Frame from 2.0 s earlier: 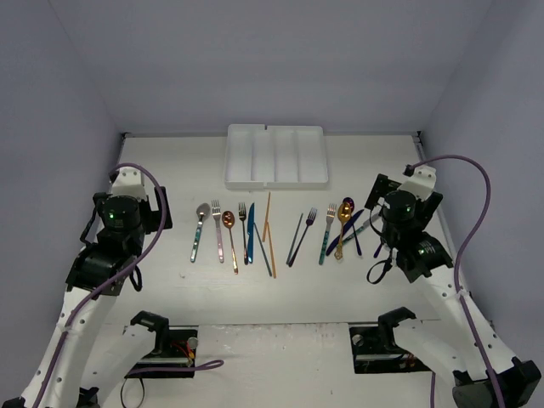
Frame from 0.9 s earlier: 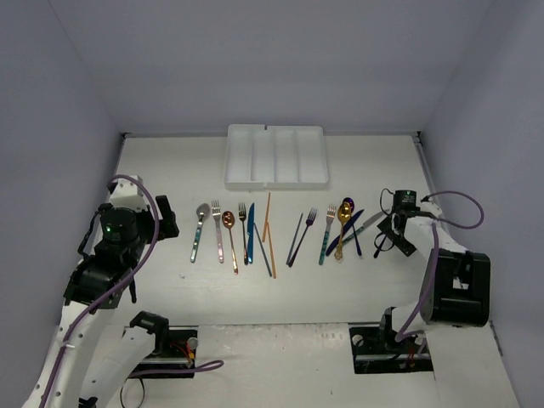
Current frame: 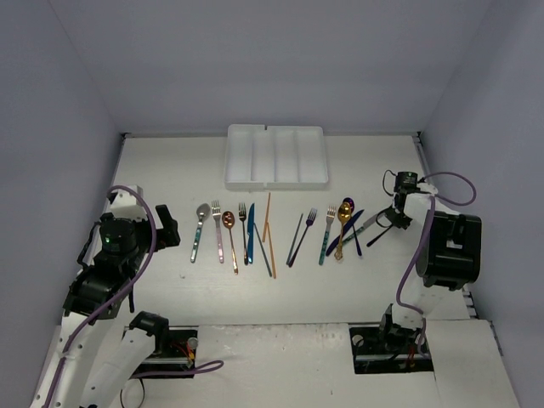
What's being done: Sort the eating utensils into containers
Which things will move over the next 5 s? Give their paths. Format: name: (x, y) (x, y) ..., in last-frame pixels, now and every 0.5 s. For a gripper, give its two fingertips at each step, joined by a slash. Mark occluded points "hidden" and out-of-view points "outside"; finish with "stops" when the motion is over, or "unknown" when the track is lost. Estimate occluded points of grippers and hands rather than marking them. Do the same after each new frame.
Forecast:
purple spoon: (388, 229) (391, 217) (337, 148) (310, 150) (308, 157) stops
robot's left gripper: (140, 226)/(175, 220) (142, 227)/(177, 221) (147, 230)/(182, 225) (147, 242)/(181, 236) (148, 245)/(182, 238) (147, 227)/(182, 220) (152, 226)/(186, 221) stops
robot's right gripper: (394, 223)/(396, 225) (396, 208)/(398, 209) (337, 140)/(339, 140) (306, 146)/(308, 146) (305, 150)/(317, 150) (343, 182)/(358, 185) (345, 224)/(355, 227) (340, 231)/(348, 233) (340, 228)/(346, 229) (337, 225)/(342, 225) (335, 222)/(338, 223)

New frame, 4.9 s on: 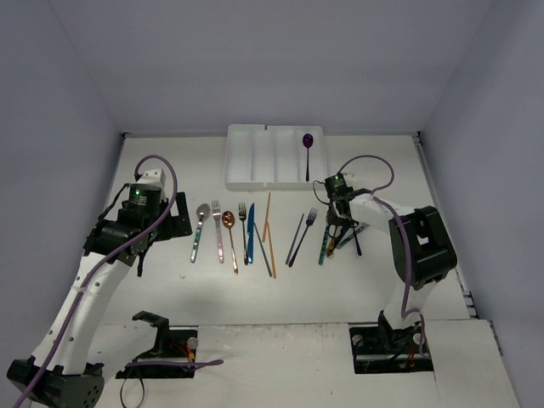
gold spoon: (337, 229) (338, 225) (324, 155) (315, 155) stops
purple spoon: (353, 226) (353, 226) (353, 226) (353, 226) (353, 226) (353, 226) (353, 226) (353, 226) (353, 225) (350, 188) (329, 154)
robot's right gripper: (335, 223)/(339, 224) (336, 221)/(339, 221) (327, 156)/(330, 156) (311, 153)/(313, 153) (321, 156)/(331, 155) (351, 195)/(359, 196) (351, 225)/(358, 226) (352, 228)/(358, 229) (353, 226)/(356, 226) (353, 203)/(355, 203) (330, 150)/(332, 150)

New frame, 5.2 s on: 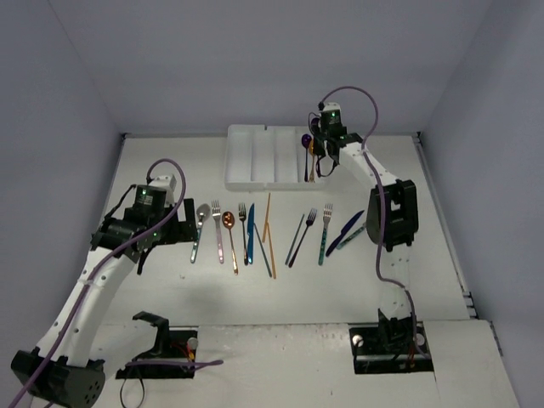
purple spoon: (317, 147) (309, 156) (309, 157) (309, 157) (309, 157) (309, 157) (309, 157) (309, 157) (309, 157) hidden (309, 157)
silver spoon with teal handle: (199, 231) (199, 231) (199, 231) (198, 231) (199, 225) (217, 193) (251, 159) (268, 164) (271, 166) (288, 161) (307, 155)
robot's left gripper: (162, 234)/(196, 231) (168, 240)/(200, 236) (181, 235)/(205, 236) (188, 234)/(202, 236) (194, 230)/(197, 230) (217, 186)/(219, 185) (260, 165)/(262, 164) (270, 168)/(271, 168) (270, 173)/(272, 174) (211, 176)/(228, 169) (175, 227)/(202, 220)
robot's right gripper: (317, 149)/(319, 149) (307, 152)/(316, 152) (327, 147)/(339, 148) (341, 185)/(356, 185) (342, 189)/(359, 189) (295, 193)/(315, 186) (255, 197)/(271, 186) (253, 194)/(259, 189) (260, 195)/(263, 193) (282, 177)/(286, 176) (313, 165)/(317, 165)

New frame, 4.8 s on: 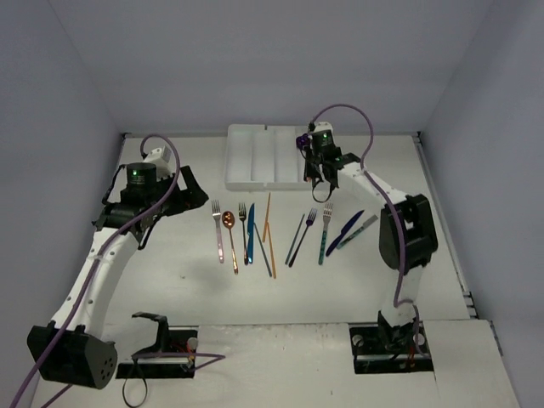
copper spoon: (231, 241) (231, 241) (231, 241) (231, 241) (231, 241) (231, 241) (231, 241) (233, 241) (234, 239) (253, 196) (265, 173)
robot's left gripper: (182, 203)/(208, 196) (171, 235)/(199, 228) (182, 242)/(210, 236) (202, 234)/(214, 232) (209, 235)/(218, 233) (228, 228)/(234, 226) (230, 232)/(235, 231) (231, 236)/(233, 235) (233, 229)/(235, 228) (254, 170)/(256, 170) (266, 162)/(267, 162)
robot's right gripper: (308, 170)/(312, 170) (309, 159)/(313, 159) (304, 156)/(319, 156) (332, 143)/(350, 145) (340, 178)/(358, 179) (340, 181)/(358, 183) (340, 184)/(358, 185) (341, 187)/(360, 188) (333, 187)/(353, 187) (284, 192)/(304, 183) (264, 199)/(283, 188)

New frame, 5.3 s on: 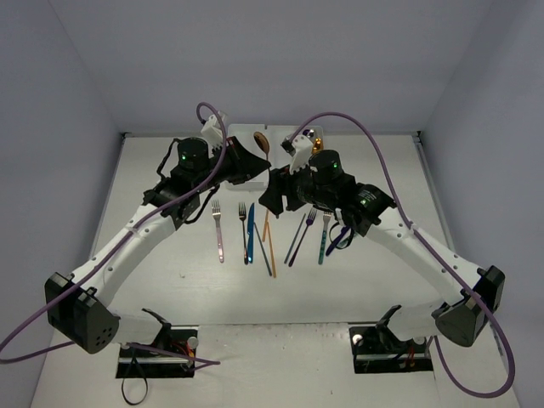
copper spoon: (269, 173) (278, 167) (292, 157) (308, 146) (311, 153) stops
silver fork with pink handle: (218, 230) (218, 230) (218, 230) (218, 230) (218, 230) (219, 226) (221, 206) (223, 185) (225, 165) (234, 150) (236, 157)
robot's left gripper: (268, 164)/(270, 163) (265, 164)/(269, 163) (228, 187)/(252, 183) (191, 222)/(218, 219) (187, 235)/(214, 232) (202, 241)/(220, 239) (213, 240)/(222, 239) (218, 237)/(221, 237) (224, 170)/(227, 170) (234, 155)/(236, 155) (227, 163)/(238, 163)
robot's right gripper: (260, 199)/(276, 190) (271, 188)/(273, 187) (296, 173)/(298, 172) (309, 154)/(311, 154) (304, 161)/(315, 161) (329, 151)/(344, 152) (346, 175)/(364, 176) (347, 181)/(365, 182) (343, 189)/(363, 191) (340, 198)/(360, 201) (341, 199)/(362, 202)

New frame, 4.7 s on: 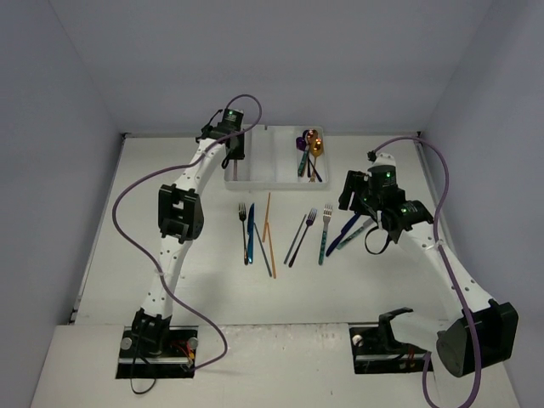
dark metal fork: (244, 233) (244, 233) (244, 233) (244, 233) (242, 231) (237, 226) (226, 163) (237, 158) (246, 158) stops
robot's left gripper: (233, 159)/(240, 159) (222, 170)/(238, 170) (224, 228)/(245, 226) (234, 233)/(245, 231) (239, 230)/(243, 229) (237, 224)/(238, 224) (227, 156)/(229, 156) (238, 158)/(239, 158) (232, 150)/(244, 150) (221, 154)/(242, 154) (208, 210)/(231, 211)
robot's right gripper: (340, 198)/(361, 202) (341, 200)/(362, 203) (343, 208)/(365, 211) (343, 210)/(365, 213) (344, 212)/(365, 215) (344, 213)/(366, 215) (344, 213)/(366, 216) (343, 214)/(365, 217) (341, 215)/(362, 219) (320, 228)/(338, 229) (317, 232)/(330, 234)

